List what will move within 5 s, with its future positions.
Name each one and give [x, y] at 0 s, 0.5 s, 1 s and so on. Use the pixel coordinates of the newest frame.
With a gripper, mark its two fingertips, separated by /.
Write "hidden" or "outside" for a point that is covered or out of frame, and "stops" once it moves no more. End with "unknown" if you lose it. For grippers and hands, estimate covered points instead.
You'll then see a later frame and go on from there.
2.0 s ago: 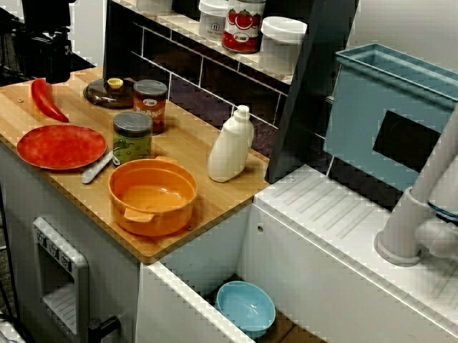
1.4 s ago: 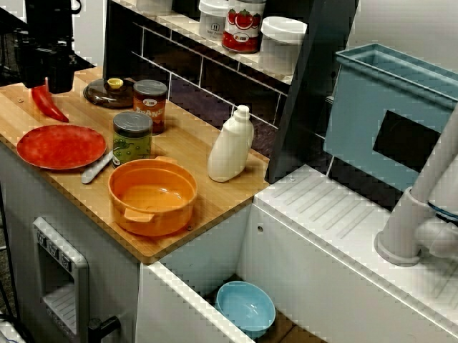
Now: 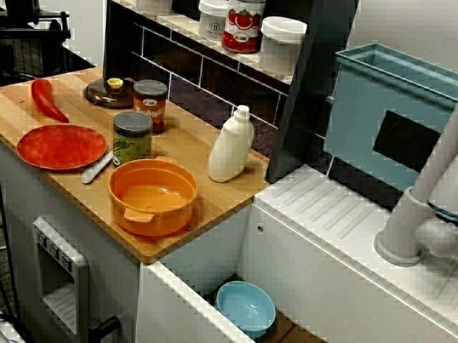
red chili pepper: [47, 101] [47, 101] [47, 101] [47, 101] [47, 101] [47, 101] [47, 101] [47, 101] [48, 101] [52, 101] [55, 95]
black robot gripper: [7, 72]/[51, 71] [21, 76]/[64, 74] [35, 80]/[78, 76] [25, 75]/[70, 72] [23, 81]/[67, 77] [23, 94]/[66, 91] [19, 99]/[62, 98] [20, 96]/[63, 95] [25, 100]/[67, 98] [33, 103]/[70, 100] [38, 97]/[67, 95]

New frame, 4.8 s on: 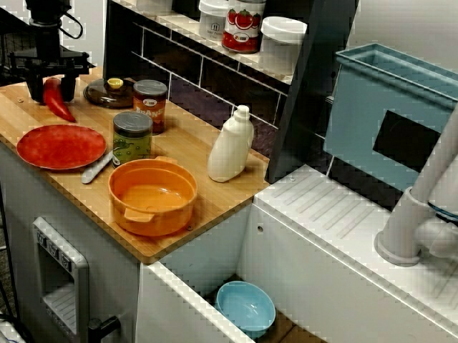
red chili pepper: [57, 100] [54, 87] [51, 74] [46, 96] [41, 123] [48, 135] [57, 144] stops
black robot gripper: [39, 101]/[67, 99] [38, 90]/[67, 88] [37, 78]/[66, 76] [33, 96]/[64, 98] [27, 120]/[60, 124] [34, 131]/[67, 135] [37, 134]/[78, 139] [40, 121]/[81, 125] [49, 106]/[86, 112] [57, 95]/[89, 102] [56, 88]/[86, 96]

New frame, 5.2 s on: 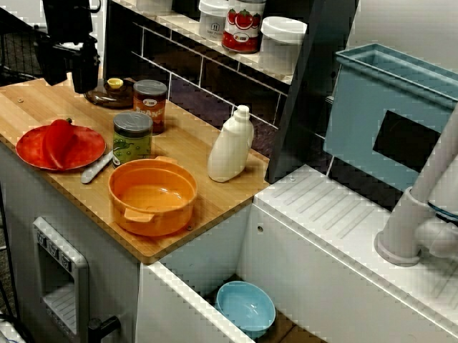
brown can of beans: [150, 107] [150, 107] [150, 107] [150, 107] [150, 107] [150, 107] [150, 107] [153, 110] [159, 114] [168, 120] [170, 121]
black robot gripper: [55, 84]/[84, 92] [47, 68]/[73, 75] [68, 72]/[93, 81] [79, 78]/[105, 87] [83, 85]/[112, 94] [93, 89]/[121, 96] [97, 89]/[125, 96] [99, 101]/[129, 107] [101, 111]/[132, 115] [102, 126]/[137, 126] [99, 128]/[132, 128]

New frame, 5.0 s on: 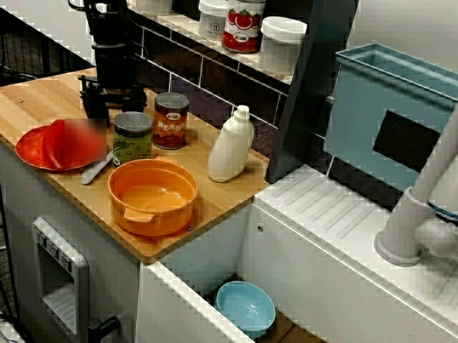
brown can of beans: [170, 121] [170, 121] [170, 121] [170, 121] [170, 121] [171, 121] [172, 121] [180, 124] stops
black robot gripper: [99, 128]/[132, 128] [86, 112]/[116, 118] [84, 107]/[114, 114] [97, 92]/[124, 98] [107, 93]/[125, 97] [118, 102]/[129, 103] [126, 116]/[137, 117] [129, 121]/[141, 121] [124, 124]/[136, 124] [123, 114]/[135, 114] [117, 112]/[128, 113]

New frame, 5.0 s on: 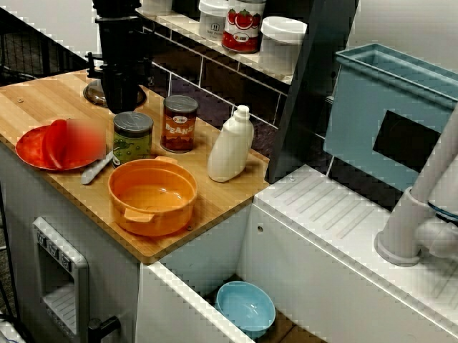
green can: [132, 141] [132, 141] [132, 141] [132, 141] [134, 141] [142, 143] [151, 144] [158, 145] [167, 145] [169, 145] [173, 146]
black robot gripper: [117, 112]/[128, 113] [104, 114]/[115, 115] [91, 116]/[102, 117] [90, 126]/[102, 127] [93, 142]/[105, 143] [101, 147]/[113, 148] [109, 152]/[120, 152] [116, 154]/[127, 155] [122, 161]/[135, 161] [121, 162]/[137, 162] [108, 159]/[140, 162]

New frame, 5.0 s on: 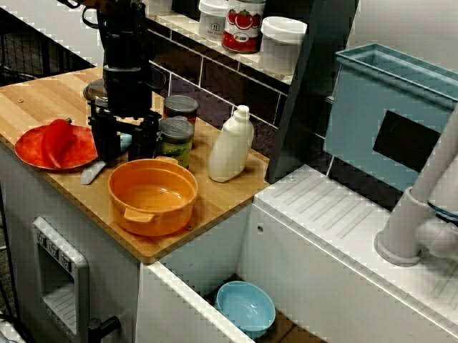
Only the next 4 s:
black robot gripper: [108, 159]/[140, 162] [106, 155]/[140, 159] [99, 138]/[133, 143] [87, 123]/[120, 129] [51, 114]/[84, 119] [32, 117]/[67, 121] [37, 130]/[74, 134] [34, 130]/[69, 136] [28, 128]/[63, 134]

